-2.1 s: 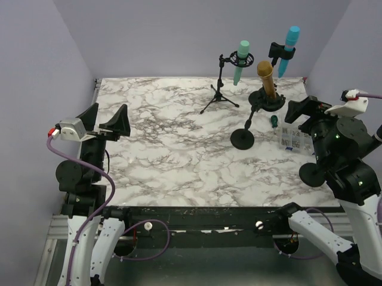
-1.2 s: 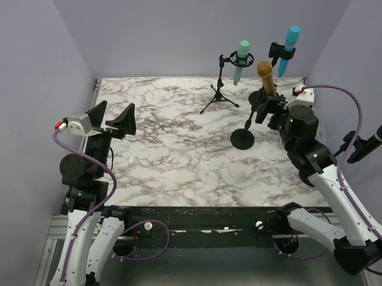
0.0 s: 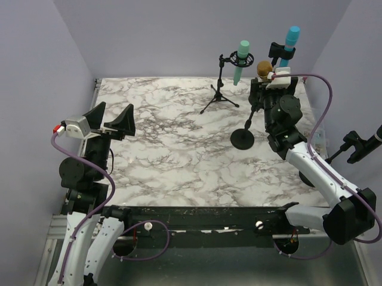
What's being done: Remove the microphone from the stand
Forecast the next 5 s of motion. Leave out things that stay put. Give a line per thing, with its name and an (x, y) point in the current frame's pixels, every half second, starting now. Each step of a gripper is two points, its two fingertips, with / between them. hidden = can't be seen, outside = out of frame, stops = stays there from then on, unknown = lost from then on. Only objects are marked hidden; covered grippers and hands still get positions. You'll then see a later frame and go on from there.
gold microphone: (267, 80) (267, 80) (268, 77) (261, 70) (241, 68) (223, 103) (226, 125) (231, 130) (208, 125) (170, 106) (160, 100)
robot's left gripper: (105, 101)/(131, 103) (106, 101)/(132, 102) (108, 101)/(133, 102) (108, 101)/(134, 102) (117, 99)/(141, 100) (177, 111)/(189, 122) (213, 126)/(224, 138) (229, 135)/(234, 140) (210, 132)/(215, 134) (166, 112)/(172, 111) (155, 105)/(161, 104)
robot's right gripper: (257, 78)/(282, 76) (259, 79)/(276, 76) (262, 77)/(273, 75) (268, 59)/(280, 56) (228, 66)/(234, 62) (214, 102)/(217, 101) (219, 120)/(221, 118) (227, 125)/(228, 123) (229, 122)/(239, 117) (248, 120)/(264, 116) (260, 119)/(280, 117)

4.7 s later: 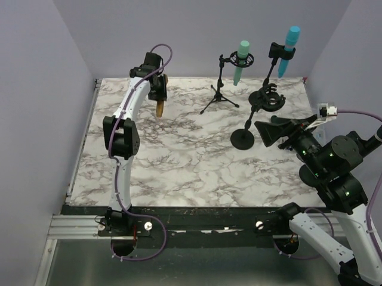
gold microphone: (162, 95) (158, 105) (159, 115) (165, 125) (169, 132) stops
robot's left gripper: (159, 100)/(165, 100) (154, 111)/(159, 110) (159, 117)/(164, 115) (162, 133)/(167, 129) (170, 139)/(174, 135) (167, 142)/(176, 133) (163, 142)/(178, 130) (163, 130)/(179, 118) (166, 93)/(184, 95) (167, 104)/(184, 110) (167, 103)/(184, 109)
robot's right gripper: (257, 120)/(275, 117) (260, 117)/(280, 117) (258, 118)/(278, 117) (257, 121)/(277, 120) (258, 122)/(278, 122) (257, 123)/(277, 123) (257, 124)/(276, 124) (249, 123)/(268, 125) (248, 115)/(261, 128) (257, 102)/(266, 118) (259, 100)/(263, 112)

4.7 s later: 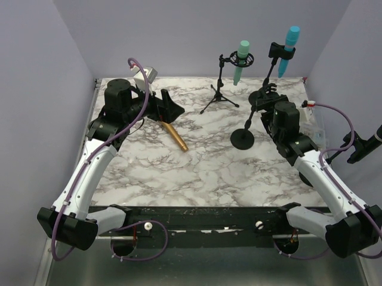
black round-base stand with shock mount: (255, 119) (255, 119) (255, 120) (254, 123) (253, 126) (257, 126) (271, 122) stops
robot's right gripper: (260, 100)/(266, 115) (258, 100)/(261, 110) (256, 100)/(258, 108) (250, 115)/(252, 121) (253, 114)/(256, 123) (254, 114)/(257, 122) (272, 110)/(275, 117) (270, 115)/(281, 130) (271, 121)/(285, 136) (252, 122)/(270, 128) (224, 109)/(241, 108)

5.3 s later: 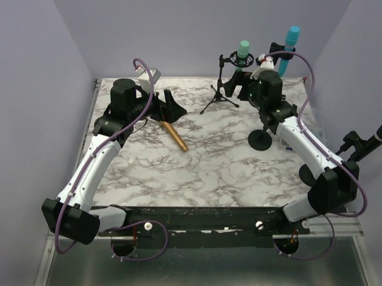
mint green microphone: (241, 63) (241, 63) (241, 63) (244, 48) (251, 28) (249, 38) (225, 106) (205, 158) (204, 157) (203, 155) (163, 140)
robot's left gripper: (170, 105)/(186, 110) (170, 105)/(186, 111) (170, 106)/(186, 111) (170, 106)/(186, 111) (171, 106)/(187, 111) (172, 108)/(188, 112) (172, 112)/(188, 115) (193, 136)/(203, 141) (207, 149)/(212, 152) (205, 148)/(210, 149) (159, 136)/(164, 133)
robot's right gripper: (225, 84)/(244, 86) (233, 44)/(253, 48) (235, 48)/(251, 50) (241, 41)/(251, 42) (251, 6)/(263, 7) (262, 15)/(274, 15) (227, 98)/(234, 98) (211, 135)/(214, 137) (211, 134)/(213, 136) (210, 133)/(217, 137) (216, 129)/(228, 136)

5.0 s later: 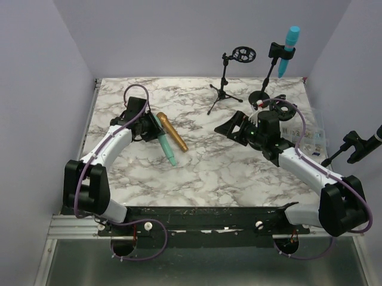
mint green microphone: (163, 140) (155, 138) (159, 137) (159, 138) (165, 138) stops
robot's left gripper: (159, 136)/(164, 133) (149, 136)/(153, 131) (155, 135)/(159, 131) (155, 137)/(160, 132) (154, 139)/(161, 132) (151, 131)/(161, 121) (150, 101)/(164, 97) (154, 105)/(168, 107) stops
robot's right gripper: (216, 129)/(228, 136) (217, 130)/(229, 137) (217, 132)/(229, 139) (217, 133)/(229, 140) (218, 133)/(229, 140) (219, 134)/(231, 141) (221, 128)/(236, 133) (220, 84)/(237, 90) (223, 80)/(235, 85) (221, 79)/(228, 82) (222, 80)/(228, 82)

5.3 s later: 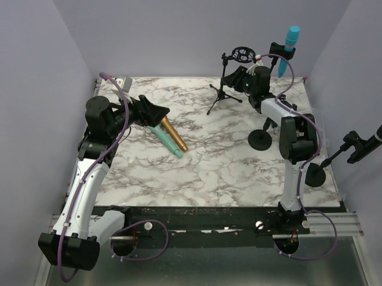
black tripod microphone stand: (229, 80) (229, 80) (229, 80) (229, 80) (229, 80) (229, 80) (222, 81) stops
robot's right gripper: (222, 80)/(228, 82) (222, 80)/(228, 82) (220, 91)/(227, 92) (221, 84)/(228, 85) (223, 82)/(226, 83) (223, 83)/(226, 83) (217, 84)/(220, 82) (217, 85)/(219, 82) (213, 91)/(229, 81) (217, 80)/(231, 86) (217, 80)/(222, 89)

